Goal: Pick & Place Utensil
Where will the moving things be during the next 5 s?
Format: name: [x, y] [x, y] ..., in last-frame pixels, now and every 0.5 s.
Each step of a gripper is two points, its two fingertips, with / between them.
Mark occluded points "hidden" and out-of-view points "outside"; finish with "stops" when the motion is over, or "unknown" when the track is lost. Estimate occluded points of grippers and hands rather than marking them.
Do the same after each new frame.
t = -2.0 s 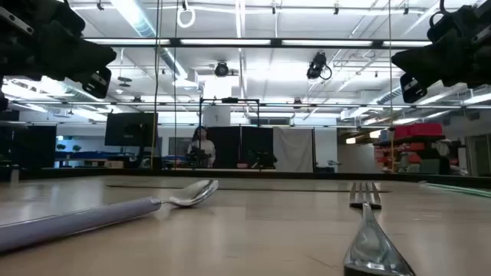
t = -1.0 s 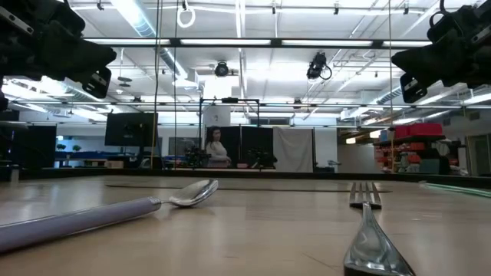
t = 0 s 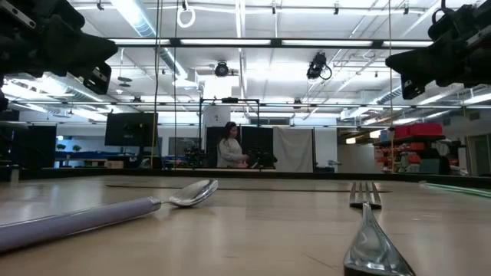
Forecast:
robot's left gripper: [117, 47]/[114, 44] [117, 26]/[114, 22] [123, 30]/[121, 26] [130, 37]/[128, 34] [132, 40]/[130, 37] [129, 39]/[127, 36] [133, 41]/[132, 38] [133, 41]/[132, 39] [133, 38]/[132, 36] stops
robot's right gripper: [388, 60]/[386, 62] [387, 33]/[385, 36] outside [372, 7]/[369, 10] outside/[369, 11] outside outside outside outside outside outside

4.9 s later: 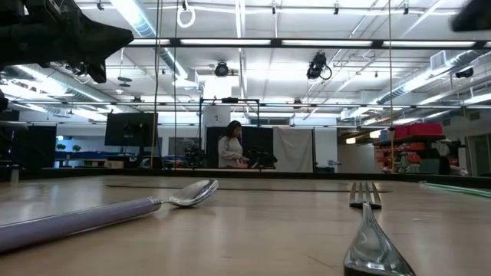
white paper cup: hidden [382, 90] [327, 143] [322, 149] [317, 154] [316, 155] [317, 157] [316, 156] stops
robot's right gripper: outside [370, 73]/[370, 73] [330, 124]/[330, 124] [326, 135]/[326, 135] [321, 135]/[322, 135] [325, 143]/[326, 143] [324, 141]/[324, 142] [331, 142]/[332, 142] [336, 142]/[336, 142] [323, 136]/[324, 137] [326, 141]/[328, 142]

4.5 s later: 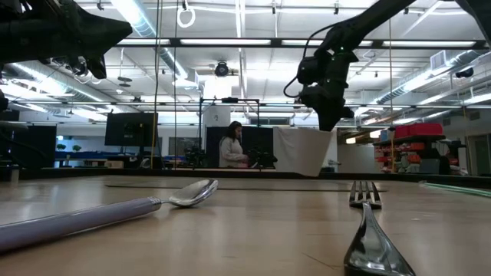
robot's right gripper: [323, 136]/[324, 137] [326, 141]/[328, 142] [327, 121]/[333, 124] [348, 117]/[351, 120] [346, 166]/[346, 166] [357, 187]/[357, 186] [366, 186]/[365, 185] [369, 187]/[368, 187] [390, 152]/[389, 153] [473, 169]/[481, 169] [447, 173]/[468, 173]

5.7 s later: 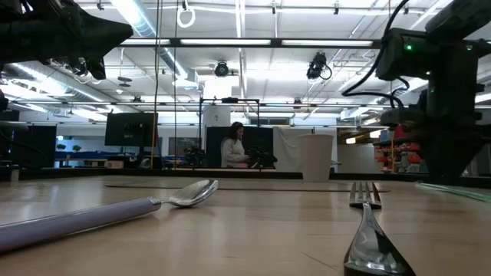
green straw: [457, 192] [457, 192] [457, 192] [457, 192] [457, 192] [456, 188] [454, 185] [451, 181] [443, 174] [422, 141] [357, 103]
robot's right gripper: [435, 181]/[447, 183] [444, 180]/[456, 181] [423, 172]/[433, 172] [420, 181]/[430, 182] [419, 186]/[429, 187] [422, 189]/[427, 189] [420, 189]/[424, 190] [421, 185]/[422, 185] [413, 181]/[414, 181] [357, 135]/[358, 136] [325, 64]/[326, 64]

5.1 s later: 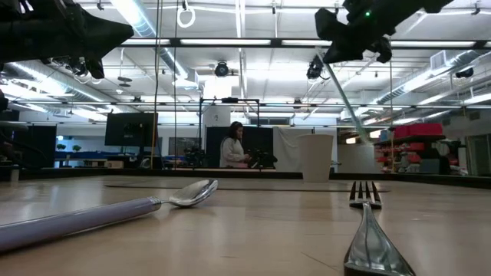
green straw: [342, 95] [327, 86] [318, 96] [317, 114] [315, 118] [314, 122] stops
robot's left gripper: [133, 32]/[133, 29] [135, 40]/[134, 38] [135, 40]/[134, 38] [135, 40]/[134, 37] [135, 41]/[135, 39] [124, 1]/outside outside outside outside outside outside
robot's right gripper: [324, 60]/[325, 61] [325, 48]/[326, 48] [317, 52]/[317, 52] [306, 80]/[307, 80] [300, 81]/[310, 80] [314, 38]/[321, 45] [322, 17]/[323, 30] [333, 34]/[332, 45] [329, 33]/[329, 42] stops

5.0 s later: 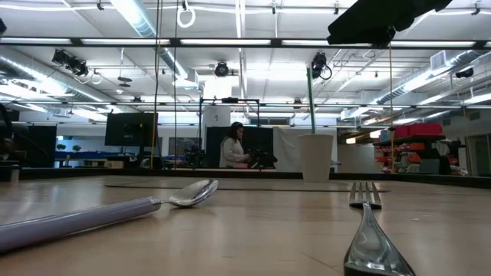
red bowl: hidden hidden hidden [2, 40] [140, 52] [209, 99] [244, 146] [242, 155] [243, 158] [247, 159] [250, 163]
robot's left gripper: outside outside outside outside [126, 88]/[127, 87] [204, 116]/[204, 116] [221, 149]/[222, 149] [215, 156]/[216, 155] [221, 157]/[222, 157] stops
robot's right gripper: [329, 30]/[329, 40] [328, 27]/[327, 37] [328, 27]/[327, 37] [330, 25]/[328, 36] [352, 57]/[348, 67] [356, 58]/[351, 69] [352, 49]/[347, 61] [351, 47]/[346, 60] stops

